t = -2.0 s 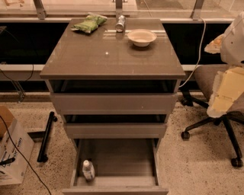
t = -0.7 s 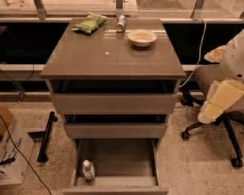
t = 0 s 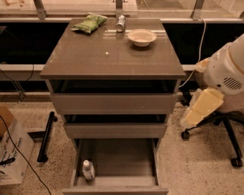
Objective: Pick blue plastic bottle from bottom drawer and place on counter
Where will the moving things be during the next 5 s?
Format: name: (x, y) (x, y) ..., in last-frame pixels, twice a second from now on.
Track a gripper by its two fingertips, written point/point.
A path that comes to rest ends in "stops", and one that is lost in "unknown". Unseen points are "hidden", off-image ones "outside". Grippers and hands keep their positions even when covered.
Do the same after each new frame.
robot gripper: (185, 124)/(196, 67) (166, 133)/(179, 82) (148, 142)/(163, 96) (131, 151)/(148, 109) (117, 157)/(135, 117) (107, 159)/(126, 124) (103, 166)/(122, 133) (100, 166)/(119, 135) (97, 166)/(115, 137) (95, 169)/(112, 142) (91, 172)/(107, 149)

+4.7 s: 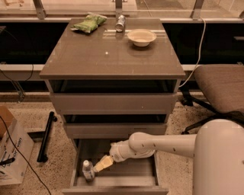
blue-labeled plastic bottle: (88, 170) (88, 170) (88, 170) (88, 170) (85, 170) (84, 171) (89, 169) (99, 168) (113, 156) (128, 139) (143, 121)
robot gripper: (95, 170)/(111, 144) (89, 173)/(105, 151) (83, 175)/(99, 155) (78, 174)/(91, 157) (75, 169)/(83, 159) (79, 165)/(84, 157) (85, 161)/(90, 155) (93, 158)/(98, 152) (105, 146)/(109, 139) (117, 128)/(121, 120) (130, 110)/(133, 101)

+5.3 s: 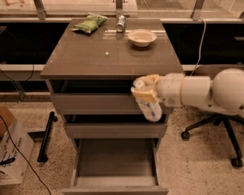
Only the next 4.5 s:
blue-labeled plastic bottle: (148, 101) (148, 93) (146, 87) (147, 71) (148, 55) (148, 42) (146, 35) (144, 36) (142, 38) (139, 40)
robot gripper: (132, 91)/(136, 82) (133, 81)/(136, 72) (132, 74)/(136, 65) (136, 56)/(142, 47) (140, 38)/(147, 29) (141, 23)/(150, 15) (138, 16)/(146, 8) (136, 18)/(144, 11) (134, 19)/(142, 13) (131, 21)/(139, 15)

